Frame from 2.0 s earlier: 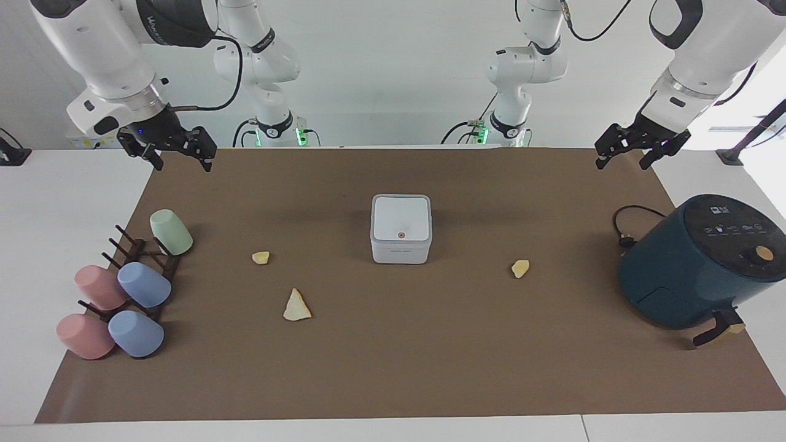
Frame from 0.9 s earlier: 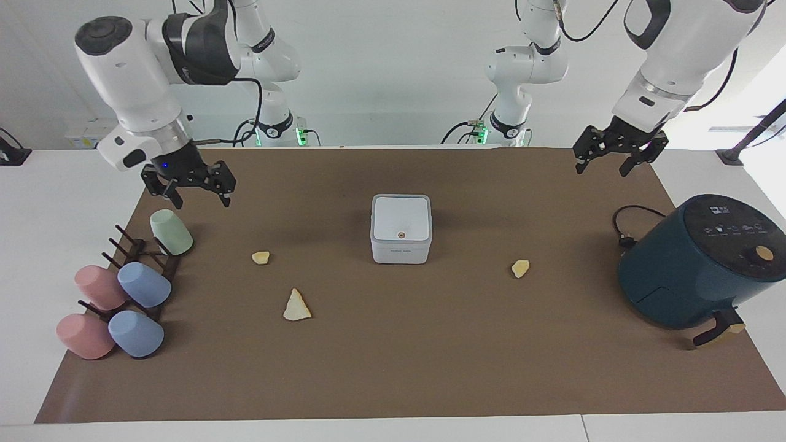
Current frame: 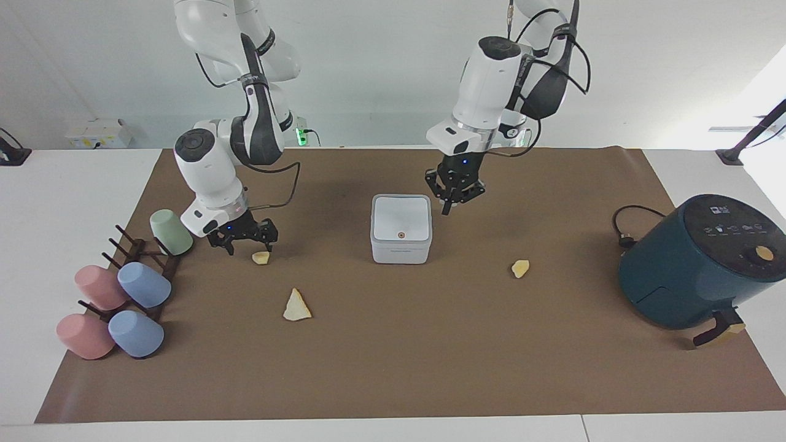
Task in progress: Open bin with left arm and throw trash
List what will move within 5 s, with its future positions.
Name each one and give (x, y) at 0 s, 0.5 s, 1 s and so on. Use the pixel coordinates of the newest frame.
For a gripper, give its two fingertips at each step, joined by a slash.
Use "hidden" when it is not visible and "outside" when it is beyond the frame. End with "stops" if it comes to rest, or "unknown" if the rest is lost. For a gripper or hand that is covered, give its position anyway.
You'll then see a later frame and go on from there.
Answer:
white bin lid: (402, 217) (402, 217) (402, 217) (402, 209) (402, 190) stops
small yellow fruit scrap: (260, 258) (260, 258) (259, 258) (268, 251) (324, 228) (391, 222) (402, 230) stops
robot's left gripper: (444, 214)/(444, 214) (409, 238)/(409, 238) (401, 237)/(401, 237) (422, 209)/(422, 210) (498, 201)/(501, 201) (556, 194)/(590, 194) (591, 173)/(632, 173) (570, 211)/(610, 212) (527, 253)/(563, 255) (507, 266)/(539, 266) (513, 270)/(526, 269)
robot's right gripper: (234, 253)/(269, 250) (245, 261)/(273, 258) (257, 261)/(265, 260) (256, 254)/(258, 254) (324, 228)/(325, 228) (392, 217)/(397, 218) (377, 216)/(408, 222) (308, 254)/(345, 246) (276, 299)/(313, 289) (273, 311)/(309, 301) (278, 309)/(310, 300)

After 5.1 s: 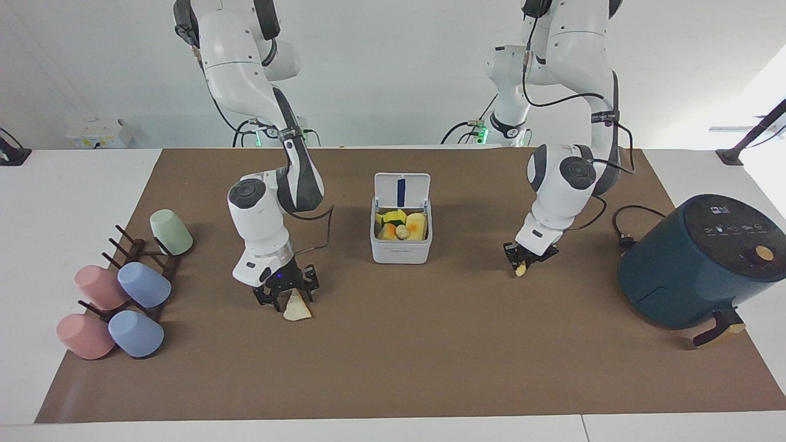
small yellow fruit scrap: (521, 268) (508, 244) (436, 225) (403, 218) (406, 224) (407, 225) (407, 225) hidden hidden hidden hidden
pale triangular fruit wedge: (296, 307) (298, 309) (298, 309) (297, 300) (314, 279) (364, 248) (408, 219) (409, 228) stops
robot's left gripper: (516, 269)/(525, 268) (508, 244)/(511, 243) (430, 223)/(434, 223) (396, 214)/(416, 216) (419, 210)/(453, 210) (503, 202)/(539, 203) (572, 189)/(610, 190) (588, 174)/(630, 175) stops
robot's right gripper: (279, 309)/(309, 300) (292, 308)/(301, 305) (292, 307)/(301, 304) (292, 296)/(298, 294) (305, 273)/(311, 271) (386, 228)/(392, 228) (406, 211)/(412, 212) (382, 205)/(416, 211) (310, 208)/(350, 214) (216, 189)/(260, 191) (182, 178)/(227, 179)

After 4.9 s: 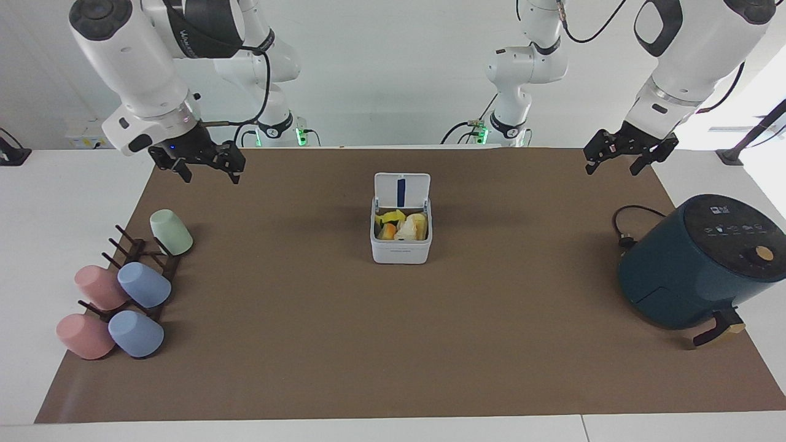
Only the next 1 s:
robot's right gripper: (190, 178)/(234, 180) (159, 177)/(203, 179) (154, 181)/(197, 183)

